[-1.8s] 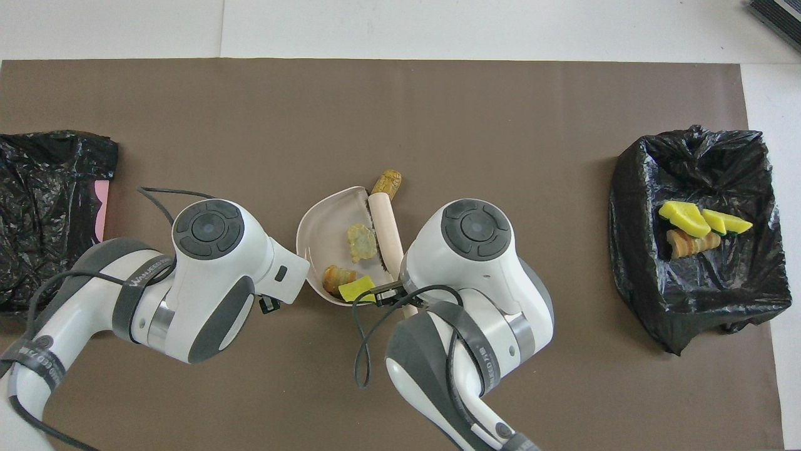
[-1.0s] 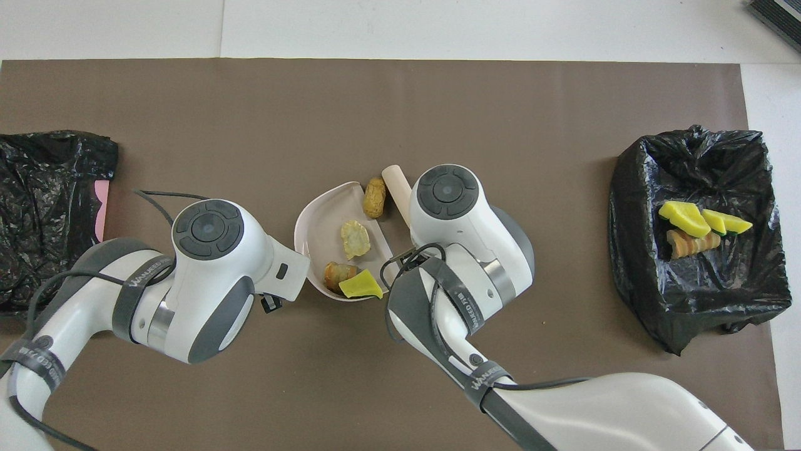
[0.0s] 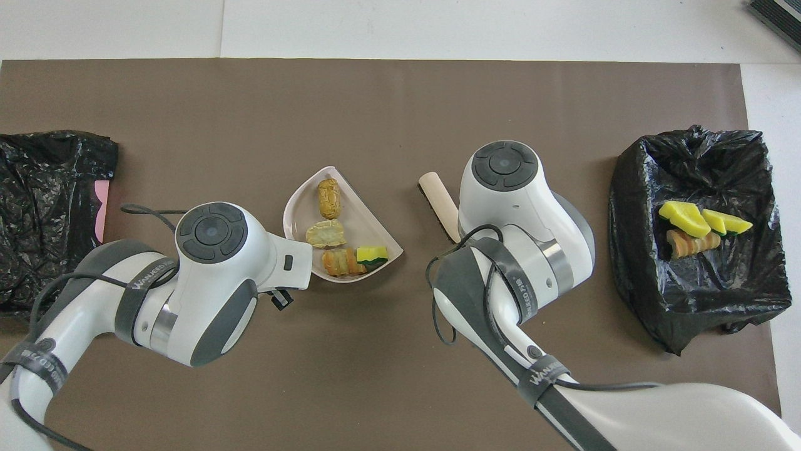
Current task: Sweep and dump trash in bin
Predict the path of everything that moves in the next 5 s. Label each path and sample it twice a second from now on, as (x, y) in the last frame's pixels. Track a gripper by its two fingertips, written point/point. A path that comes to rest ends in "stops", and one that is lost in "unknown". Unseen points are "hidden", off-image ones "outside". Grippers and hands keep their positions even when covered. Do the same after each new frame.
beige dustpan: (322, 238) (306, 219) (241, 184) (112, 157) (0, 172) (0, 202) hidden hidden hidden hidden (44, 185)
beige hand brush: (467, 246) hidden (417, 331) (372, 366) (359, 372) stops
golden oblong nugget: (329, 198) (306, 176) (240, 135) (124, 111) hidden hidden hidden (1, 202) (2, 196) (2, 195) hidden
pale yellow lumpy food piece: (325, 233) (310, 213) (251, 178) (143, 153) hidden hidden hidden hidden (0, 222) (0, 224) hidden
small brown croissant: (342, 262) (333, 235) (281, 197) (149, 169) (10, 178) hidden hidden (0, 259) (7, 257) stops
yellow-green sponge piece: (372, 256) (360, 220) (306, 173) (170, 137) (26, 150) (7, 193) (0, 230) (16, 273) (13, 284) stops
robot's left gripper: (275, 286)/(265, 274) (274, 277)/(260, 267) (215, 251)/(198, 244) (92, 237)/(71, 235) outside outside outside outside outside outside outside
robot's right gripper: (485, 262)/(474, 267) (483, 298)/(469, 303) (429, 363)/(415, 365) (376, 399)/(362, 400) (382, 408)/(353, 409) (413, 386)/(360, 388) (472, 340)/(412, 346) (558, 279)/(496, 290) (659, 237)/(595, 251) (735, 224)/(669, 235) (787, 226)/(719, 229)

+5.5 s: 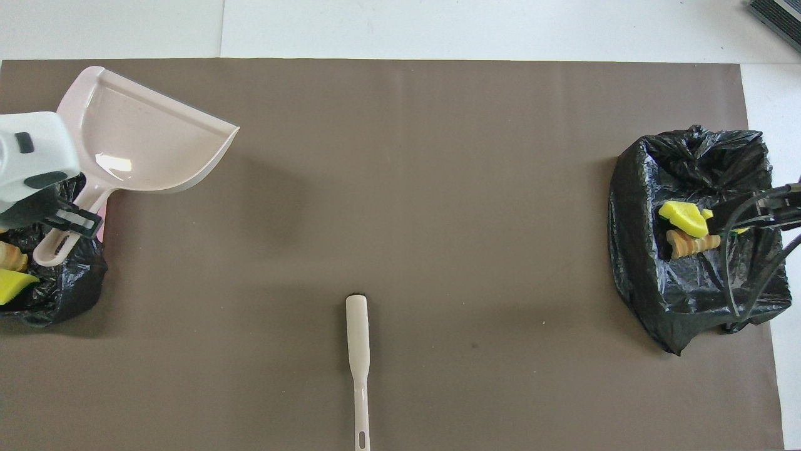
beige dustpan: (133, 150) (250, 129) (359, 170) (373, 179) (379, 180) stops
robot's left gripper: (94, 227)/(73, 219) (251, 206)/(232, 204) (367, 233)/(351, 232) (378, 240)/(362, 239) (383, 239)/(367, 239) (385, 238)/(370, 238) (399, 234)/(356, 236) (348, 214)/(299, 221) (244, 216)/(192, 223) (131, 215)/(69, 220) (72, 219)/outside
robot's right gripper: (781, 223)/(713, 226) (781, 206)/(712, 204) stops

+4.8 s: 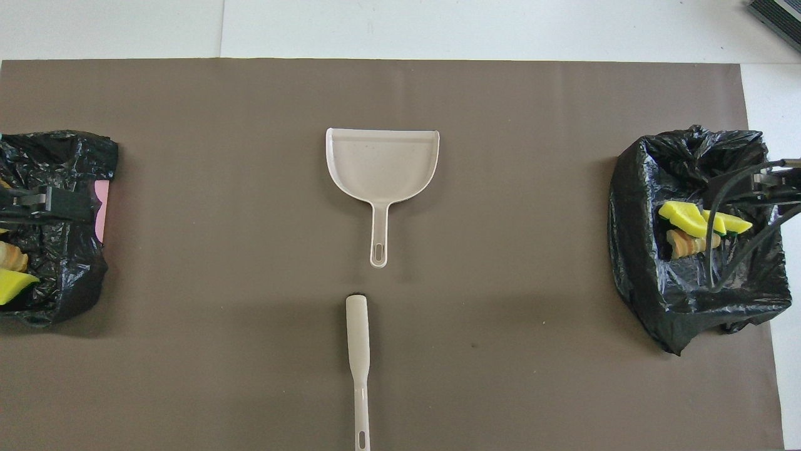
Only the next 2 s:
robot's left gripper: (87, 215)/(13, 220) (58, 208)/outside (58, 222)/outside (65, 234)/outside (69, 239)/outside

